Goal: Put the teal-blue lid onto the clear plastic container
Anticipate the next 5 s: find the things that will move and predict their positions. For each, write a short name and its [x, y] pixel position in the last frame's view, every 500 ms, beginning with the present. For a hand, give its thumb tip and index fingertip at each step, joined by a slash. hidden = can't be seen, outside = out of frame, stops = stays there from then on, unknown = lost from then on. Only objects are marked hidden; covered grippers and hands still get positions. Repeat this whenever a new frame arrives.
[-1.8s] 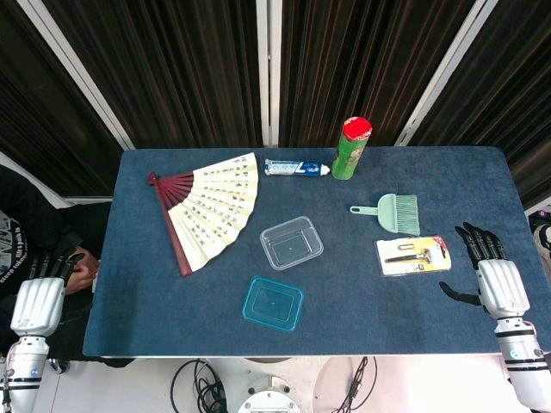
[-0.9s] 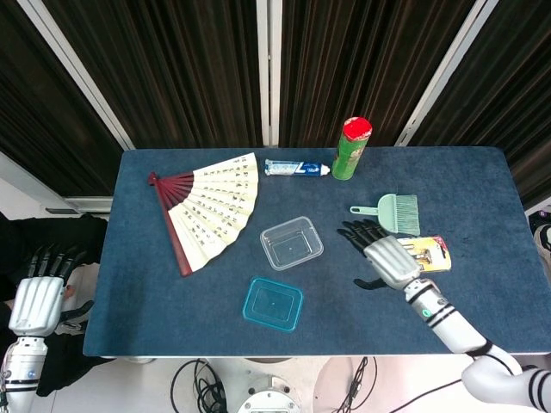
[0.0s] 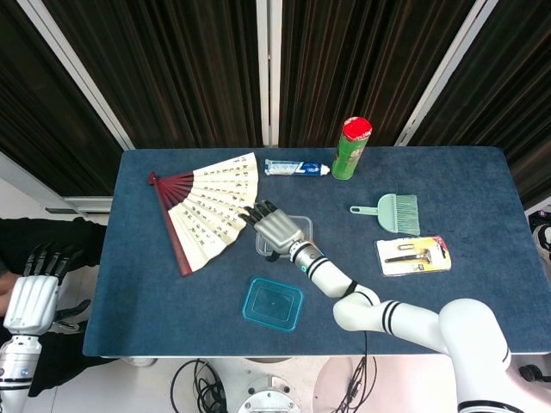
teal-blue lid: [273, 304] [273, 304] [273, 304] [273, 304] [273, 304] [273, 304] [273, 304] [273, 304] [269, 294] [261, 261] [278, 237]
left robot hand: [90, 300]/[83, 250] [101, 298]/[100, 249] [140, 313]/[152, 265] [208, 325]/[242, 274] [232, 325]/[265, 276] [252, 325]/[283, 278] [254, 325]/[284, 277] [256, 327]/[285, 281] [252, 317]/[280, 268] [243, 286]/[268, 234] [261, 260]/[283, 210]
right robot hand: [266, 258]/[238, 215] [261, 252]/[238, 206] [294, 258]/[275, 206] [409, 263]/[420, 203] [420, 266]/[434, 207] [430, 269]/[446, 211] [433, 272]/[450, 214] [435, 275]/[451, 218] [433, 275]/[450, 217] [433, 274]/[450, 216] [437, 276]/[455, 218]
human hand: [22, 278]/[30, 292] [30, 283]/[37, 291] [40, 286]/[47, 293] [37, 286]/[44, 293] [38, 285]/[44, 292] [39, 284]/[45, 292] [37, 283]/[44, 292] [32, 282]/[38, 291] [36, 282]/[42, 291] [37, 282]/[44, 291] [32, 282]/[38, 290]

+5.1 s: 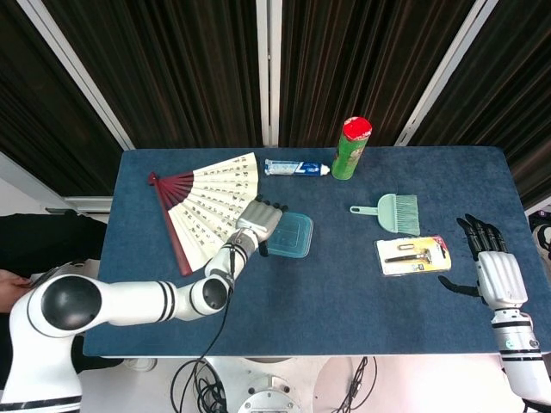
left robot hand: [266, 256]/[288, 206] [275, 256]/[295, 209] [276, 254]/[297, 208] [278, 254]/[299, 207] [274, 254]/[294, 208] [271, 255]/[290, 210] [271, 256]/[291, 209] [265, 267]/[293, 219] [260, 269]/[285, 220] [258, 271]/[285, 222] [253, 284]/[284, 238]
right robot hand: [438, 276]/[456, 219] [441, 278]/[460, 220] [443, 278]/[462, 221] [444, 280]/[464, 222] [445, 280]/[465, 223] [446, 281]/[467, 224] [446, 281]/[466, 225] [443, 282]/[462, 225] stops

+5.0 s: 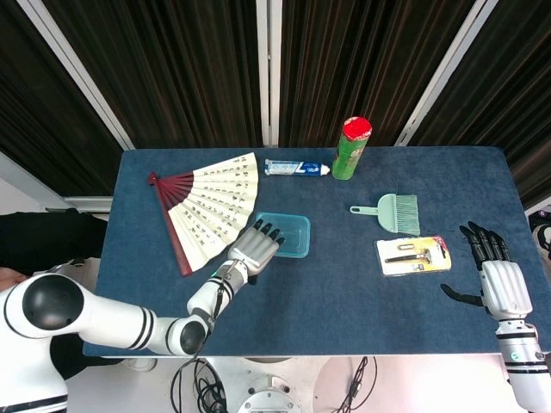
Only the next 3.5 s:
left robot hand: [253, 284]/[284, 238] [251, 287]/[279, 246] [253, 288]/[281, 246] [249, 287]/[276, 246] [250, 285]/[278, 244] [266, 284]/[294, 242] [273, 287]/[304, 247] [261, 273]/[284, 230]

